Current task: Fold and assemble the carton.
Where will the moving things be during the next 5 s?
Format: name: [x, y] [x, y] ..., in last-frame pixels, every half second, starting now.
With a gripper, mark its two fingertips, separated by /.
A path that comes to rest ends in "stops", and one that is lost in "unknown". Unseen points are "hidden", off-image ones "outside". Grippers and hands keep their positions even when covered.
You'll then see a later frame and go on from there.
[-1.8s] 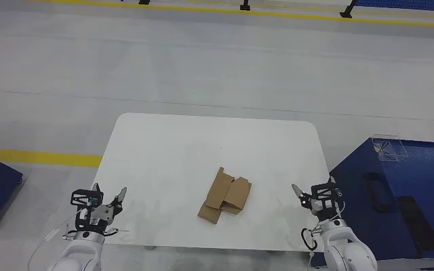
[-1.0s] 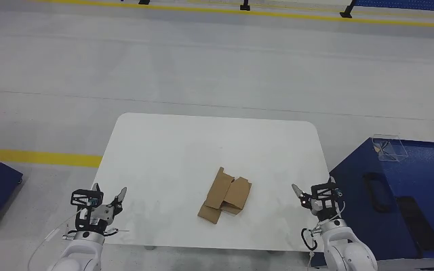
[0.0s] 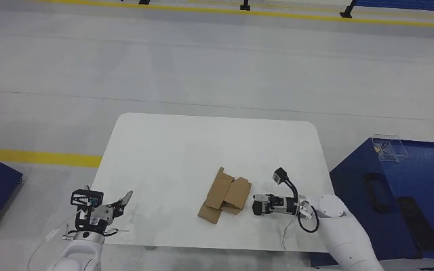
brown cardboard carton: [224, 196] [224, 196] [224, 187] [229, 167] [232, 167] [260, 162] [281, 151] [267, 133] [239, 161] [247, 147] [272, 129]
robot's right gripper: [255, 196]/[253, 208] [238, 196]/[239, 205] [235, 188]/[235, 188] [245, 169]/[245, 169] [251, 175]/[250, 175] [260, 176]/[259, 176] [279, 158]/[279, 158] [273, 141]/[273, 142] [268, 166]/[268, 166] [264, 170]/[263, 170] [279, 157]/[279, 156]

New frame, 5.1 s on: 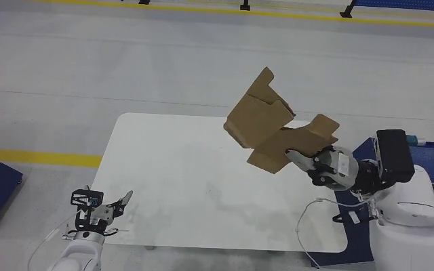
brown cardboard carton: [277, 125] [267, 125] [248, 152] [235, 177] [231, 188] [235, 186] [286, 173] [271, 161] [281, 148] [232, 189] [229, 181]
robot's right gripper: [284, 151]/[285, 150] [311, 118]/[312, 117] [259, 184]/[260, 184] [295, 184]/[296, 183] [250, 198]/[250, 198] [255, 197]/[254, 197] [309, 162]/[308, 162] [279, 171]/[279, 172] [286, 149]/[286, 150] [257, 194]/[256, 194] [251, 186]/[251, 186]

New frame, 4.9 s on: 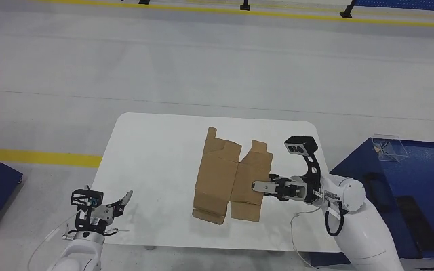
brown cardboard carton: [231, 178] [223, 193] [216, 209] [216, 203] [216, 197] [214, 184] [211, 174] [215, 184] [223, 203] [225, 224] [229, 222]
robot's left gripper: [89, 187]/[133, 193] [141, 197]/[158, 189] [196, 204]/[187, 194] [205, 204]/[204, 203] [201, 195]/[201, 195] [194, 177]/[193, 177] [198, 177]/[198, 177] [195, 182]/[166, 182] [175, 176]/[134, 170] [217, 198]/[187, 181] [218, 203]/[190, 186]
robot's right gripper: [251, 186]/[251, 186] [248, 184]/[248, 184] [230, 210]/[230, 210] [232, 206]/[232, 206] [249, 188]/[235, 186] [254, 191]/[243, 167] [228, 198]/[224, 181] [226, 186]/[226, 185] [234, 203]/[234, 203] [234, 217]/[234, 217] [237, 209]/[237, 209]

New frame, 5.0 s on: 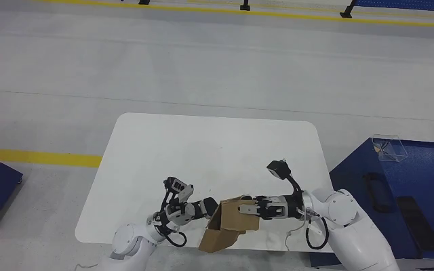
brown cardboard carton: [229, 222] [229, 210] [233, 207] [235, 209] [227, 213] [227, 214] [228, 210] [229, 206] [227, 201] [218, 192] [213, 187]
robot's left gripper: [218, 203]/[190, 186] [206, 203]/[214, 206] [195, 207]/[215, 217] [188, 209]/[217, 215] [188, 206]/[218, 207] [191, 208]/[222, 212] [201, 209]/[218, 212] [215, 207]/[216, 207] [224, 203]/[224, 203] [223, 199]/[223, 199] [220, 197]/[220, 197]
robot's right gripper: [237, 209]/[237, 209] [238, 204]/[238, 204] [242, 204]/[242, 204] [241, 209]/[241, 208] [238, 215]/[238, 215] [239, 211]/[239, 211] [237, 213]/[237, 213] [260, 203]/[252, 184] [274, 174]/[268, 163] [247, 178]/[258, 173] [226, 202]/[239, 191]

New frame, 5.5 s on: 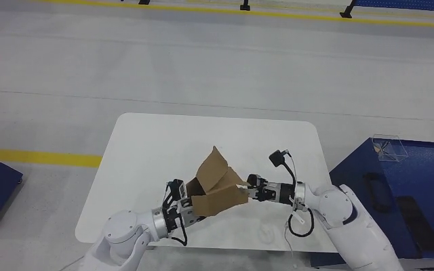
brown cardboard carton: [216, 188] [229, 192] [227, 197] [227, 199] [226, 202] [224, 203] [221, 200] [223, 196] [226, 201] [232, 202] [229, 198]
robot's left gripper: [222, 198]/[222, 197] [224, 199]/[224, 199] [232, 208]/[232, 208] [234, 211]/[234, 211] [234, 211]/[234, 210] [236, 213]/[236, 213] [227, 205]/[227, 205] [224, 200]/[224, 200] [231, 210]/[231, 209] [235, 213]/[235, 213] [231, 206]/[231, 206]
robot's right gripper: [239, 193]/[247, 182] [238, 200]/[246, 187] [242, 190]/[251, 181] [246, 183]/[254, 175] [247, 194]/[252, 181] [242, 196]/[248, 185] [241, 200]/[250, 189] [242, 203]/[250, 190] [243, 202]/[251, 189] [248, 197]/[252, 183] [250, 196]/[257, 184]

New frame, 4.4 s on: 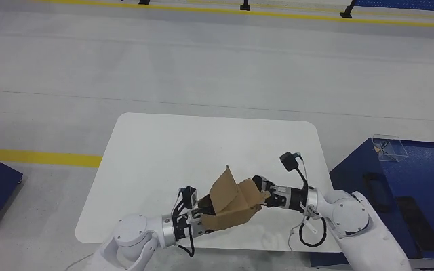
brown cardboard carton: [233, 203] [229, 199] [226, 195] [226, 197] [230, 203] [232, 205] [233, 205] [231, 205] [229, 203] [224, 196] [217, 188]
robot's left gripper: [233, 212]/[233, 212] [232, 208]/[232, 208] [227, 201]/[227, 200] [229, 204]/[229, 204] [234, 212]/[234, 212] [237, 217]/[237, 216] [236, 210]/[236, 210] [235, 209]/[235, 209] [234, 207]/[234, 206] [234, 206]/[234, 205] [218, 189]/[218, 188]
robot's right gripper: [247, 199]/[251, 184] [250, 196]/[256, 184] [247, 207]/[253, 192] [257, 192]/[264, 182] [252, 198]/[257, 186] [243, 200]/[249, 189] [251, 191]/[257, 181] [243, 190]/[254, 181] [242, 192]/[251, 183] [243, 191]/[252, 182] [256, 190]/[264, 181]

